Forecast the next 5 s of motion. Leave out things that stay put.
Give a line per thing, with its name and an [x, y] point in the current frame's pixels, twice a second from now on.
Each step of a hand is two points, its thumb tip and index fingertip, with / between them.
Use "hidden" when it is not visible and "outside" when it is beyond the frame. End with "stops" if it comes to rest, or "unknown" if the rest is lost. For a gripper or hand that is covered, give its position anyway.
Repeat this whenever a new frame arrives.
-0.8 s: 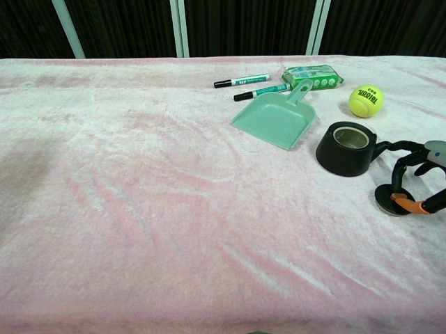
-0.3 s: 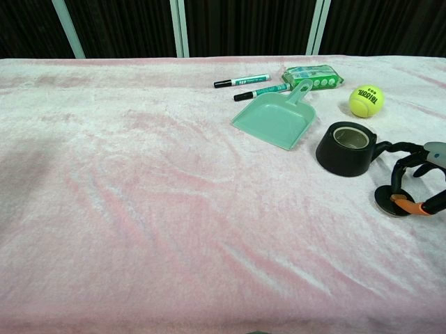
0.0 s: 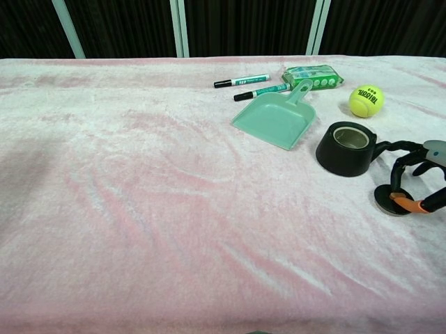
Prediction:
black teapot lid: [394, 200] [395, 188] [404, 132] [393, 100] [367, 110] [365, 125] [360, 132] [353, 132] [354, 134] stops
five-fingered robot hand: [395, 199]/[395, 191] [397, 187]/[397, 179] [406, 130]/[406, 122] [395, 97]/[395, 89] [368, 106]/[368, 99] [365, 122]/[366, 115] [358, 129]/[358, 123] [352, 127]/[353, 121] [354, 131]/[355, 125] [356, 135]/[357, 128] [360, 137]/[358, 129]

